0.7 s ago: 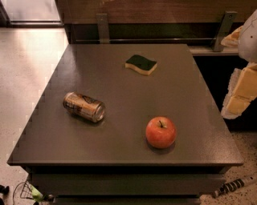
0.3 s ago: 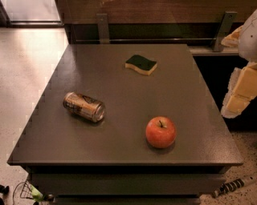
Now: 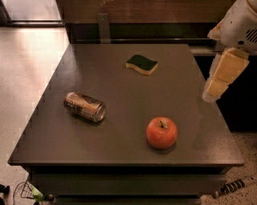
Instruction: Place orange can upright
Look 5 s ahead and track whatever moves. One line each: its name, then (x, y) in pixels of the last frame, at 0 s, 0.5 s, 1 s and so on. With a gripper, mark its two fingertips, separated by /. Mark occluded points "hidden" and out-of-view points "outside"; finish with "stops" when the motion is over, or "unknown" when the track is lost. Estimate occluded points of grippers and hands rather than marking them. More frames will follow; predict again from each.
robot gripper: (208, 98)/(210, 35) (162, 83)/(177, 32) (122, 78)/(147, 33) (91, 77)/(121, 34) (79, 79)/(111, 36) (71, 88)/(105, 47) (60, 103)/(99, 65) (63, 111)/(104, 74) (67, 119)/(109, 82) (70, 120)/(107, 86) (76, 117)/(99, 94)

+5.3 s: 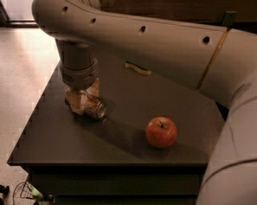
orange can: (86, 105) (85, 104) (84, 103) (84, 89) (83, 80) (82, 74) (79, 75) (74, 78) (71, 83) (75, 87) (81, 92)
robot gripper: (79, 113)/(94, 96) (79, 113)/(94, 96) (78, 112)/(93, 95) (79, 98)/(92, 82) (78, 89)/(88, 74) (76, 83)/(82, 67) (75, 84)/(78, 67) (73, 90)/(74, 70) (71, 95)/(72, 74) (73, 98)/(76, 78) (79, 102)/(82, 85)

